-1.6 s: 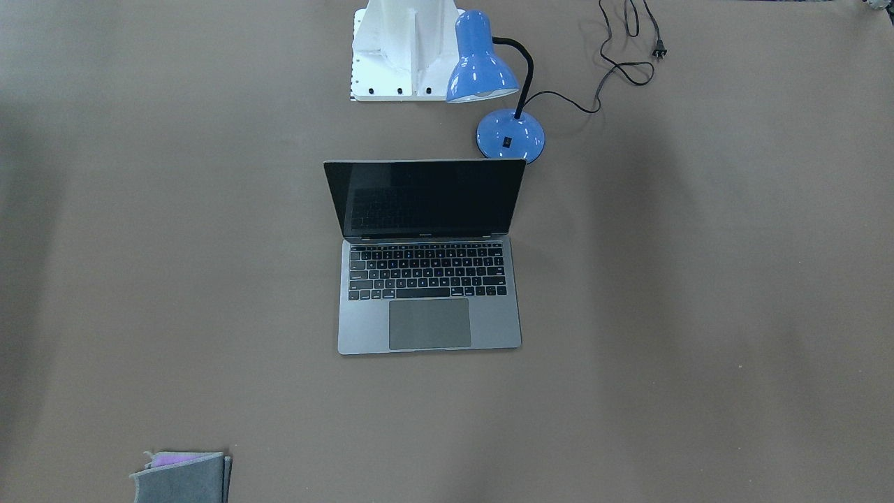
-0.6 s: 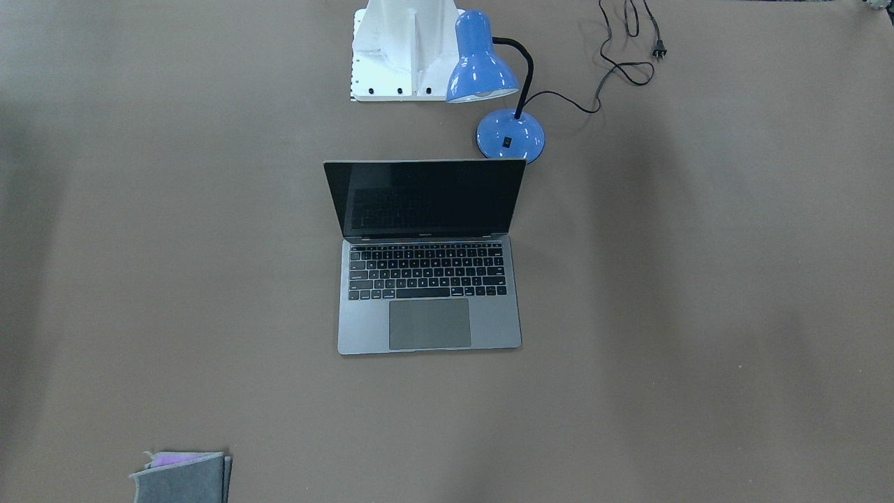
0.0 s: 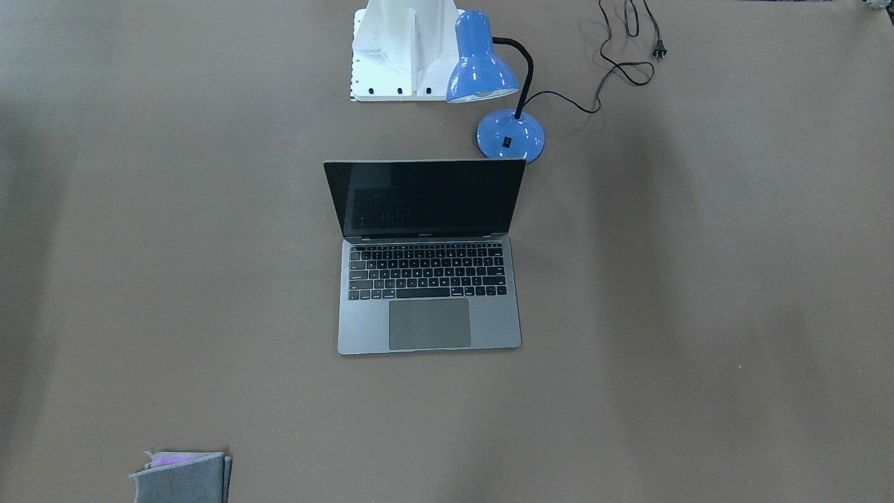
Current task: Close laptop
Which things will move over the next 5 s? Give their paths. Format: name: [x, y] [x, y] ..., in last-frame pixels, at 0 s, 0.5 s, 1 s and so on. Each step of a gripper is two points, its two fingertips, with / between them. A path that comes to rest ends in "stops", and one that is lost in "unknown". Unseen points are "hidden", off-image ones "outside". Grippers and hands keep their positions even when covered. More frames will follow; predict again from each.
robot's left gripper: outside outside outside outside outside outside outside/[856, 237] [718, 248]/[672, 241] [629, 219]/[616, 215] [568, 171]/[568, 171] [526, 142]/[526, 142]
robot's right gripper: outside outside outside outside outside outside outside [38, 238]/outside [172, 190]/[131, 199] [237, 151]/[237, 151] [284, 120]/[284, 120]

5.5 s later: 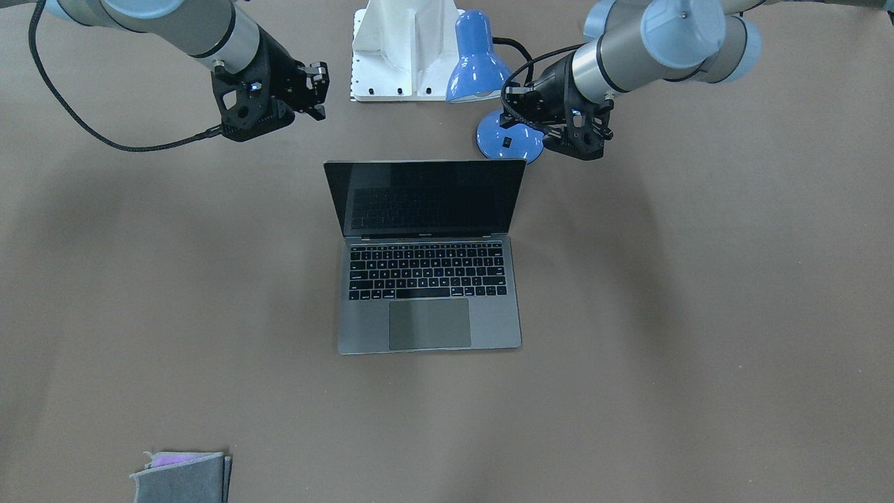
silver laptop: [426, 256] [426, 256] [426, 259] [426, 265] [427, 276] [427, 286] [428, 292] stops
robot's left gripper: [498, 125]/[498, 125] [485, 125]/[485, 125] [481, 132]/[481, 132] [480, 169]/[480, 169] [475, 213]/[475, 213] [479, 266]/[479, 266] [483, 288]/[483, 288] [480, 315]/[480, 315] [482, 326]/[482, 326] [488, 331]/[486, 330] [654, 313]/[608, 313]
robot's right gripper: [324, 115]/[324, 115] [346, 137]/[346, 137] [349, 155]/[349, 155] [349, 178]/[349, 178] [348, 206]/[348, 206] [363, 253]/[363, 253] [374, 309]/[374, 309] [378, 326]/[378, 326] [379, 329]/[379, 329] [375, 339]/[375, 339] [280, 347]/[253, 348]

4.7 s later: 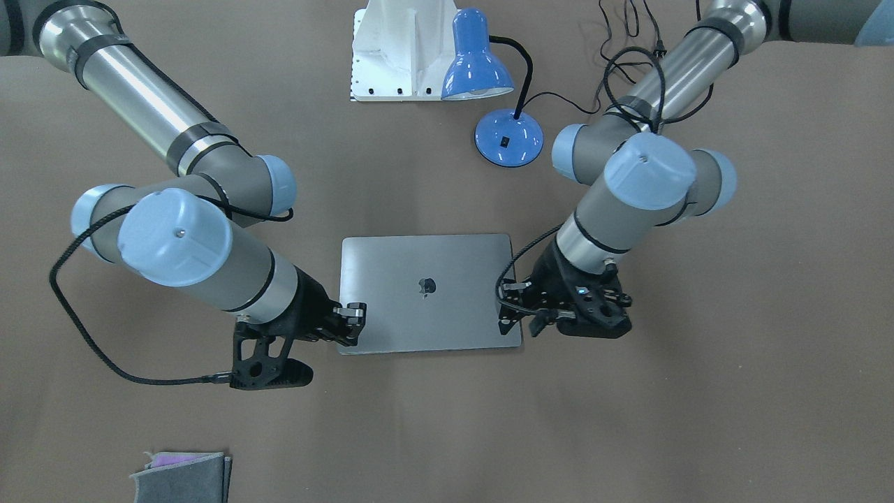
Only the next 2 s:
robot's left gripper: [524, 332]/[501, 331] [731, 298]/[680, 299] outside/[874, 231] outside outside
robot's right gripper: [358, 340]/[355, 340] [216, 352]/[174, 353] [3, 337]/outside outside outside

